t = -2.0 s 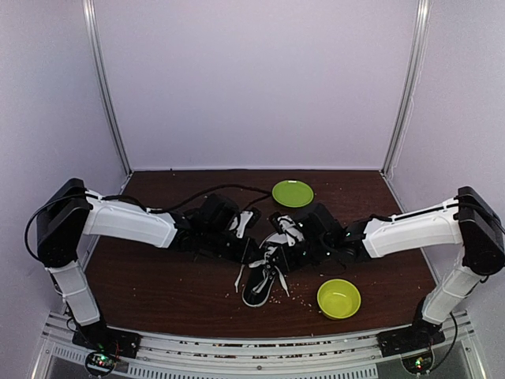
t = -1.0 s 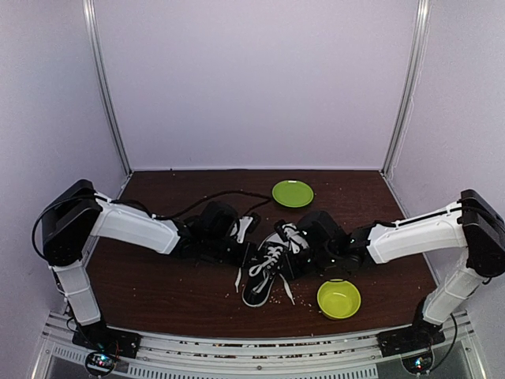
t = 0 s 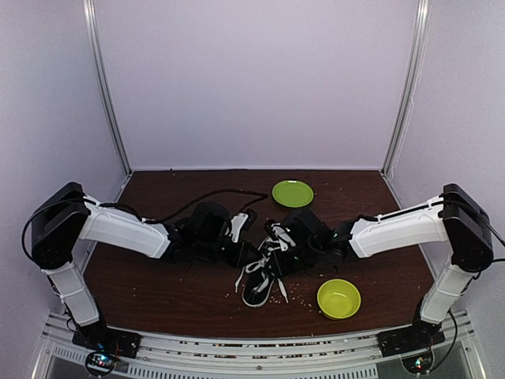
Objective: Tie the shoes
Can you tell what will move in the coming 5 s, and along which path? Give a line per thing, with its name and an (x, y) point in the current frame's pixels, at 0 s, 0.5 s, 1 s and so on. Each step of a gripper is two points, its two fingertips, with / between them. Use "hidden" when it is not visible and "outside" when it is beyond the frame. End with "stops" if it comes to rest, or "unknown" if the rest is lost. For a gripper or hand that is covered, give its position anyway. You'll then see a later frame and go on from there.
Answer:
left gripper: (263, 255)/(259, 260) (261, 256)/(256, 264) (262, 268)/(255, 277) (257, 257)/(252, 263) (261, 254)/(255, 259) (262, 257)/(256, 262) (263, 261)/(258, 265) (261, 263)/(257, 267) stops

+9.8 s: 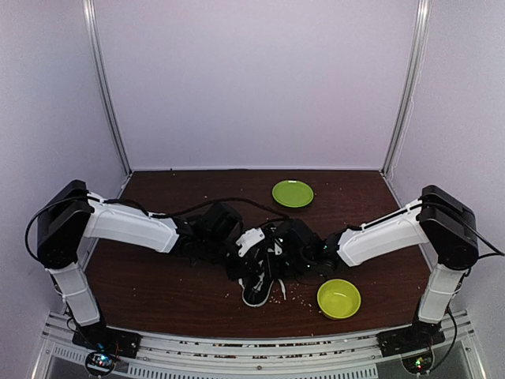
left gripper: (260, 270)/(249, 277) (256, 247)/(245, 252) (259, 253)/(249, 259) (261, 259)/(253, 266) (261, 262)/(253, 268) (259, 264)/(252, 269) (259, 260)/(255, 264) (259, 257)/(256, 260) (258, 255)/(255, 257) stops
right gripper: (263, 272)/(263, 265) (264, 272)/(264, 265) (264, 272)/(264, 265) (264, 272)/(264, 265) (264, 272)/(264, 265) (264, 272)/(264, 265) (270, 270)/(269, 261) (269, 272)/(268, 260) (257, 273)/(257, 262) (250, 273)/(249, 263) (256, 275)/(254, 264)

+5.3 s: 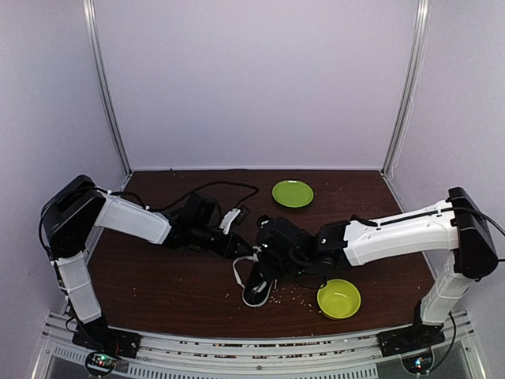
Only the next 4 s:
white shoelace: (258, 262) (258, 263) (258, 262) (260, 261) (262, 261) (265, 261) stops
left gripper: (256, 251)/(253, 254) (256, 252)/(253, 254) (255, 251)/(253, 254) (253, 250)/(251, 254) (250, 249)/(248, 253) (245, 249)/(244, 253) (244, 250)/(243, 253) (243, 250)/(241, 253) (241, 243)/(237, 248)
right gripper: (261, 276)/(258, 265) (254, 277)/(252, 266) (256, 275)/(255, 267) (263, 271)/(262, 266) (272, 268)/(272, 263) (279, 267)/(279, 263) (283, 268)/(283, 264) (285, 268)/(285, 264) (284, 269)/(284, 259)

